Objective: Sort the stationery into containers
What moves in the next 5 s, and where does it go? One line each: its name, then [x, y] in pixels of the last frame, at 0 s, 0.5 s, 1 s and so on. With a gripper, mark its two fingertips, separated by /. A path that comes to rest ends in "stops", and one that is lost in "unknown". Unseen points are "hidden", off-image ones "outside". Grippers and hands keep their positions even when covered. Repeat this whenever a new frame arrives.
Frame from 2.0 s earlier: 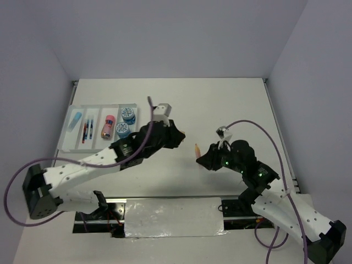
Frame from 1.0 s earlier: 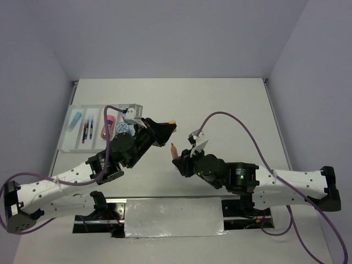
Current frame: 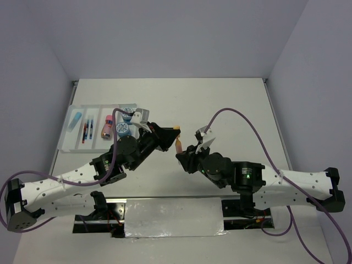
orange highlighter body: [179, 151] [180, 145] [180, 138] [181, 137] hidden hidden hidden [180, 151] [181, 166] [181, 164] hidden
orange highlighter cap: [177, 131] [179, 132] [177, 126] [178, 125] [180, 125] [179, 125] [178, 131] [182, 141] [182, 158] stops
robot's left gripper: [176, 129]/[178, 129] [179, 130]/[180, 131] [176, 125]/[178, 125] [178, 123]/[180, 123] [180, 123]/[184, 127] [176, 126]/[185, 135] [180, 131]/[183, 134] [186, 144]/[188, 149] [187, 159]/[187, 165] stops
robot's right gripper: [177, 154]/[181, 152] [178, 149]/[182, 148] [179, 142]/[183, 139] [178, 138]/[183, 136] [179, 139]/[183, 136] [177, 138]/[181, 135] [174, 142]/[177, 138] [173, 160]/[184, 142] [176, 179]/[179, 156] [178, 172]/[180, 157] [172, 170]/[172, 167]

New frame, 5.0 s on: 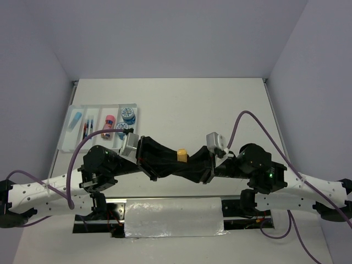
orange highlighter body: hidden hidden [178, 156] [178, 155] [173, 148] [168, 146] [164, 147] [163, 154] [164, 159] [149, 148] [116, 127]
orange highlighter cap: [182, 156] [180, 152] [177, 149] [176, 147] [169, 141] [157, 139] [154, 140] [154, 147] [155, 152] [156, 151] hidden
robot's left gripper: [188, 157]/[188, 163] [186, 141]/[190, 167] [172, 123]/[181, 144] [184, 134]/[187, 139] [181, 132]/[183, 137] [165, 131]/[166, 136] [168, 141]/[175, 154] [162, 141]/[167, 155] [160, 134]/[166, 152] [173, 146]/[175, 151] [122, 100]/[127, 100]
robot's right gripper: [172, 170]/[172, 167] [174, 166]/[174, 162] [169, 164]/[170, 161] [168, 163]/[169, 160] [166, 159]/[166, 156] [162, 156]/[162, 153] [158, 156]/[158, 153] [156, 163]/[156, 160] [158, 170]/[158, 166] [159, 166]/[159, 162] [180, 149]/[193, 141]

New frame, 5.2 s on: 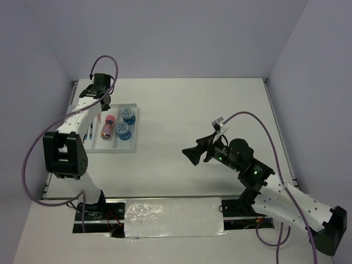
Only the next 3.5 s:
orange highlighter body: [99, 117] hidden hidden hidden hidden [69, 129] stops
robot's left gripper: [94, 109]/[99, 109] [76, 109]/[80, 110] [60, 120]/[64, 120] [64, 117]/[69, 117] [63, 117]/[73, 117] [52, 92]/[72, 84] [71, 134]/[93, 127] [73, 156]/[95, 150]
robot's right gripper: [183, 150]/[196, 141] [182, 161]/[192, 150] [181, 163]/[191, 152] [181, 163]/[191, 152] [181, 163]/[190, 152] [185, 159]/[196, 148] [229, 126]/[250, 121] [250, 143]/[270, 139]

